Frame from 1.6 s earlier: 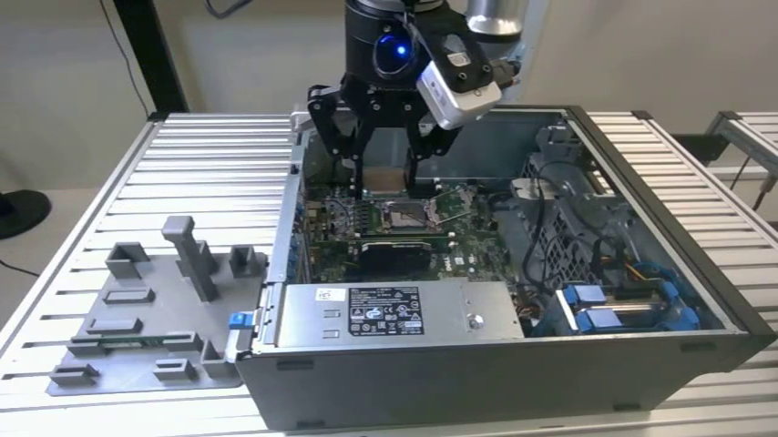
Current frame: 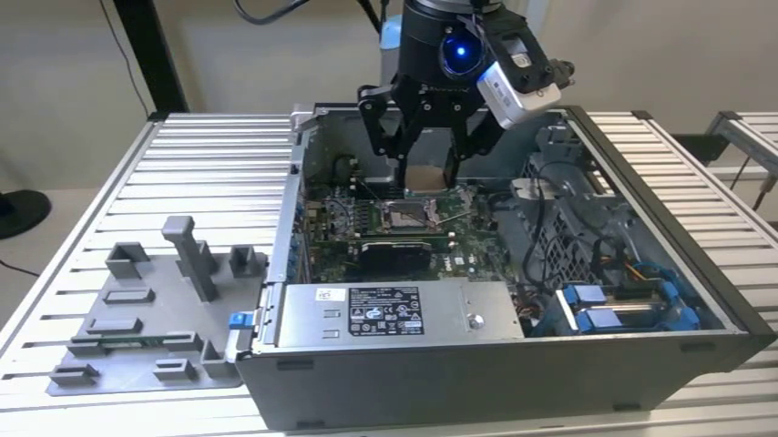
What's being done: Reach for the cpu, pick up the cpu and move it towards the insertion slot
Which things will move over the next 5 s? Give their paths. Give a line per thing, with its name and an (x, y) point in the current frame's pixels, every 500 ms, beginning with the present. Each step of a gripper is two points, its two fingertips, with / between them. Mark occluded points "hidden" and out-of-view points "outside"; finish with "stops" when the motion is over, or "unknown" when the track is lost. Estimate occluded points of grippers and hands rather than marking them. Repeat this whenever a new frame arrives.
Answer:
square CPU chip: (424, 178) (424, 175) (423, 172) (422, 168) (422, 164) (421, 158) (421, 152) (421, 146) (421, 140) (421, 135) (421, 130)
gripper: (423, 190)/(423, 190) (425, 190)/(425, 190) (425, 190)/(425, 190) (424, 184)/(424, 184) (422, 177)/(422, 177) (421, 170)/(421, 170) (419, 161)/(419, 161) (419, 154)/(419, 154) (421, 149)/(421, 149) (421, 141)/(421, 141) (421, 136)/(421, 136)

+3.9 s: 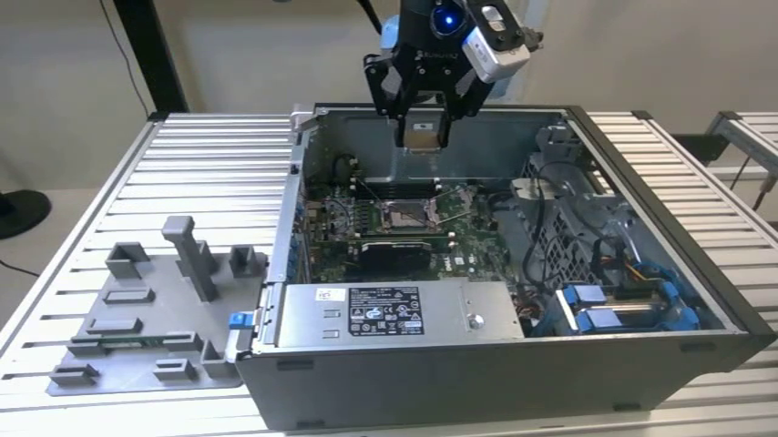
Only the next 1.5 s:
gripper: (421, 150)/(421, 150) (421, 143)/(421, 143) (421, 136)/(421, 136) (420, 133)/(420, 133)

